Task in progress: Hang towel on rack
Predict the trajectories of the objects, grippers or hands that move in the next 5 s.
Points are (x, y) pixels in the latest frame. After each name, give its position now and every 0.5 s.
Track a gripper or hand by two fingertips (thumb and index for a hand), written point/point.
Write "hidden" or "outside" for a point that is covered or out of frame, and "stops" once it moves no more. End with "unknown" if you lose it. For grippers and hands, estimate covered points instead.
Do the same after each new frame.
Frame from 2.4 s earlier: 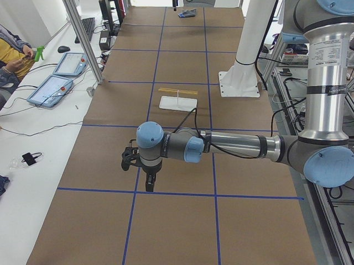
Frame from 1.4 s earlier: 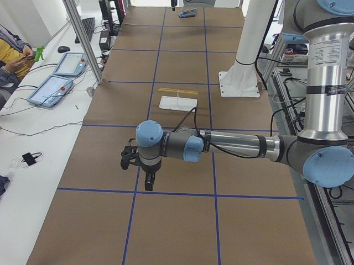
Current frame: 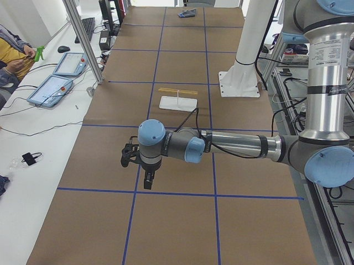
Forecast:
grey and blue towel: (187, 13) (187, 13) (187, 13) (187, 13) (187, 13) (187, 13) (185, 13) (184, 13) (178, 14) (168, 16) (158, 18)
robot's left gripper: (149, 186)/(153, 167) (148, 184)/(152, 165) (147, 182)/(152, 164) (147, 182)/(151, 163) (147, 182)/(152, 163) (147, 182)/(152, 163) (147, 182)/(152, 163) (147, 181)/(152, 162) (148, 177)/(152, 158) (140, 157)/(140, 139) (128, 125)/(127, 109)
robot's right gripper: (186, 10)/(187, 6) (189, 11)/(191, 8) (189, 12)/(191, 9) (188, 13)/(189, 10) (188, 13)/(189, 11) (188, 15)/(189, 13) (187, 15)/(188, 14) (185, 14)/(185, 14) (176, 8)/(176, 8) (165, 0)/(165, 0) (152, 5)/(152, 5)

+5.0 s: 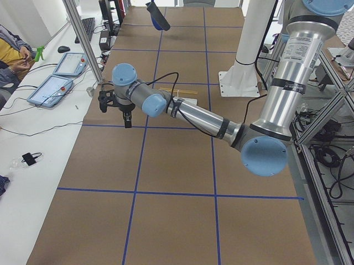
grey and blue towel: (158, 18) (154, 32) (149, 41) (145, 41) (141, 40) (142, 40) (142, 40) (143, 40) (143, 39) (143, 48) (142, 57)
hand on the left: (25, 61)/(29, 65) (23, 60)/(27, 64) (23, 61)/(26, 64) (24, 62)/(28, 65) (26, 63)/(30, 66) outside outside (25, 70)/(28, 70) (23, 69)/(26, 71) (24, 68)/(28, 70) (25, 67)/(29, 69)
hand on the right: (23, 55)/(26, 58) (24, 55)/(27, 57) (25, 54)/(28, 56) (26, 56)/(29, 58) (26, 57)/(29, 60) outside outside outside (28, 62)/(30, 65) (29, 60)/(32, 63) (30, 58)/(33, 62)
robot's left gripper: (128, 125)/(127, 109) (134, 107)/(131, 92) (144, 87)/(136, 74) (153, 73)/(141, 64) (157, 64)/(144, 57) (156, 62)/(143, 56) (155, 61)/(143, 56) (157, 60)/(144, 55) (155, 59)/(146, 55) (151, 57)/(150, 56) (146, 56)/(146, 56)
robot's right gripper: (152, 5)/(152, 5) (145, 17)/(145, 17) (144, 25)/(144, 25) (139, 23)/(140, 23) (136, 21)/(136, 21) (137, 22)/(137, 22) (138, 22)/(139, 22) (139, 23)/(139, 23) (140, 22)/(140, 22) (142, 23)/(145, 23) (148, 18)/(158, 21)

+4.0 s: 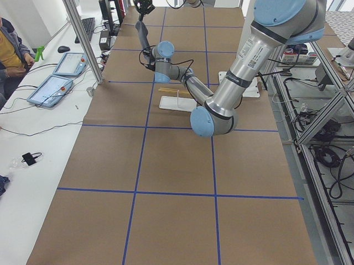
grey and blue towel: (143, 39) (143, 49) (142, 58) (141, 67) (154, 73) (176, 68) (186, 77) (189, 87) (188, 91) (185, 91) (183, 92)
hand on the right: (28, 62)/(30, 65) (29, 60)/(32, 63) (31, 58)/(33, 62) stops
robot's left gripper: (154, 58)/(147, 55) (151, 57)/(150, 56) (146, 56)/(145, 56) (143, 60)/(143, 59) (148, 59)/(148, 59) (170, 51)/(170, 51) (183, 61)/(183, 61) (183, 77)/(183, 77) (182, 82)/(182, 82) (176, 89)/(176, 88) (173, 95)/(173, 95)
robot's right gripper: (140, 22)/(140, 23) (142, 23)/(145, 23) (148, 18)/(158, 20) (149, 18)/(159, 19) (149, 16)/(157, 16) (150, 17)/(158, 16) stops

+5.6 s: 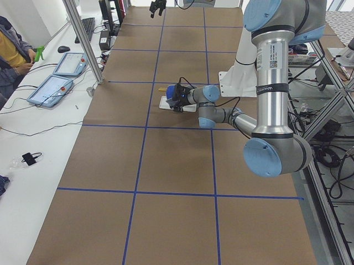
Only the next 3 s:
robot's left gripper: (170, 106)/(172, 97) (169, 110)/(171, 96) (160, 110)/(163, 95) (143, 133)/(147, 118) (133, 170)/(140, 154) (145, 187)/(149, 168) (151, 190)/(155, 171)
robot's right gripper: (152, 20)/(159, 18) (153, 21)/(160, 19) (154, 20)/(160, 17) (157, 16)/(162, 11) (161, 9)/(163, 4) (167, 8)/(167, 4) (169, 10)/(169, 6)

